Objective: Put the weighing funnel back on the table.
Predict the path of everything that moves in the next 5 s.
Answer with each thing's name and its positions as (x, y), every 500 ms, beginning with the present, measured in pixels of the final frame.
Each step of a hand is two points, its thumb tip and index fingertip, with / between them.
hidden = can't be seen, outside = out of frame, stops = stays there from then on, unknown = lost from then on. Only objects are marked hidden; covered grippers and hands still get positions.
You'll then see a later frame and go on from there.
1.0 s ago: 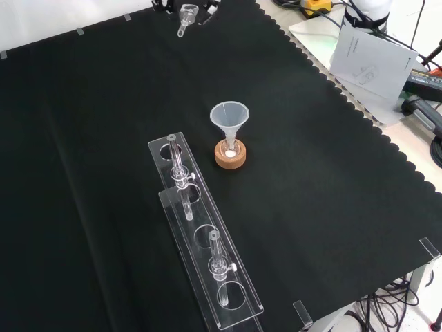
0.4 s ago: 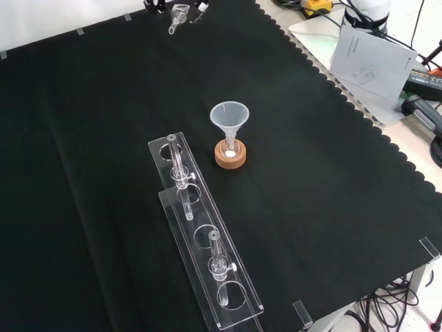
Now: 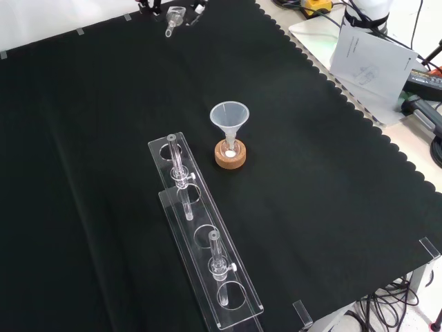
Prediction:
clear glass weighing funnel: (174, 19) (155, 29) (160, 75) (164, 93) (170, 109) (174, 120) (175, 125) (175, 128) (176, 131) (176, 130) (172, 133)
five-fingered robot hand: (187, 25)/(159, 19) (168, 35)/(141, 28) (174, 77)/(147, 75) (177, 95)/(151, 93) (183, 111)/(157, 110) (187, 122)/(161, 121) (188, 127)/(162, 126) (188, 131)/(162, 130) (189, 133)/(163, 134) (189, 132)/(161, 133) (188, 130)/(143, 135)

